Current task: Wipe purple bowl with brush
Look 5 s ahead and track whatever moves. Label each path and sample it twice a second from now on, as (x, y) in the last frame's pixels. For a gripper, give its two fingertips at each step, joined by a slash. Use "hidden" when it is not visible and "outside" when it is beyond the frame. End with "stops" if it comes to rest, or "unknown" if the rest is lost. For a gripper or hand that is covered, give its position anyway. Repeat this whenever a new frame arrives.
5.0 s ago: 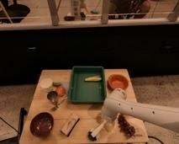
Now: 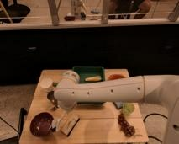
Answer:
purple bowl: (42, 124) (39, 124) (37, 124) (34, 124) (33, 124) stops
white dish brush: (59, 121) (55, 121) (52, 121) (48, 121) (44, 118) (39, 115) (35, 115) (36, 117) (33, 116) (30, 115) (29, 121)
robot's right gripper: (67, 113)/(66, 112) (62, 113)/(61, 112) (60, 112)/(58, 112) (55, 112)/(54, 111) (52, 111)/(51, 110) (45, 104)/(44, 103) (41, 105)/(39, 105) (42, 108)/(41, 107) (44, 107)/(43, 106) (35, 105)/(34, 105) (33, 111)/(32, 111)

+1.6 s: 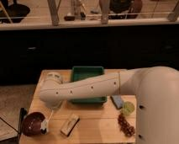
white dish brush: (47, 121) (43, 117) (38, 115) (35, 116) (35, 117) (32, 116) (29, 115) (29, 120) (30, 117) (31, 114) (35, 114)
robot's right gripper: (54, 112)/(53, 111) (52, 110)/(50, 109) (44, 104)/(42, 103) (41, 106)/(40, 106) (43, 108)/(41, 107) (43, 106)/(42, 105) (34, 106)/(33, 106) (35, 111)/(34, 111) (45, 106)/(44, 105) (35, 104)/(34, 104) (36, 109)/(34, 109)

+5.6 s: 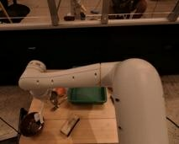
white dish brush: (40, 113) (31, 114) (30, 120) (38, 118) (33, 119) (29, 119) (33, 118) (31, 114) (28, 117) (30, 122) (36, 121)
robot's right gripper: (45, 103)/(44, 103) (33, 104)/(32, 104) (32, 110)/(31, 110) (44, 106)/(43, 106) (36, 103)/(35, 102) (30, 107)/(28, 107) (43, 107)/(41, 107) (41, 103)/(39, 103) (28, 105)/(26, 105) (33, 112)/(31, 112) (41, 111)/(39, 111)

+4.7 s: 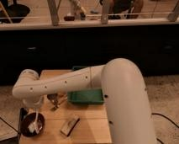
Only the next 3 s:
white dish brush: (35, 123) (37, 120) (33, 119) stops
robot's right gripper: (38, 112)/(36, 112) (41, 109)/(39, 109) (34, 109)/(33, 109) stops

